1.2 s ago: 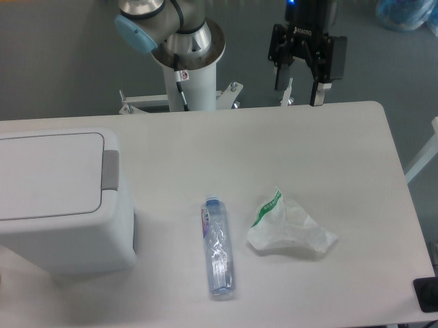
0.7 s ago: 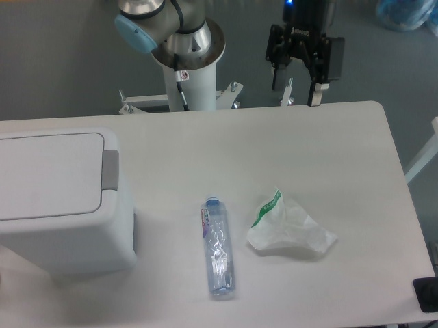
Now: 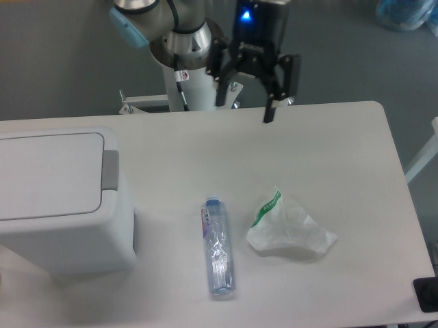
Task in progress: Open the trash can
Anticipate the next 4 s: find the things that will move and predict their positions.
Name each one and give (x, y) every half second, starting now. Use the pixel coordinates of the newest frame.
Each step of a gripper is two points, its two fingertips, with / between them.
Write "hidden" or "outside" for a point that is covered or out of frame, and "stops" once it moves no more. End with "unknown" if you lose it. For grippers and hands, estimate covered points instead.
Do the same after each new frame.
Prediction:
gripper: (266, 120)/(221, 106) (211, 151)/(159, 135) (184, 167)/(132, 150) (172, 180)/(121, 162) (165, 187)/(114, 171) (161, 188)/(112, 172) (162, 189)/(112, 173) (163, 193)/(114, 177) (163, 194)/(114, 177)

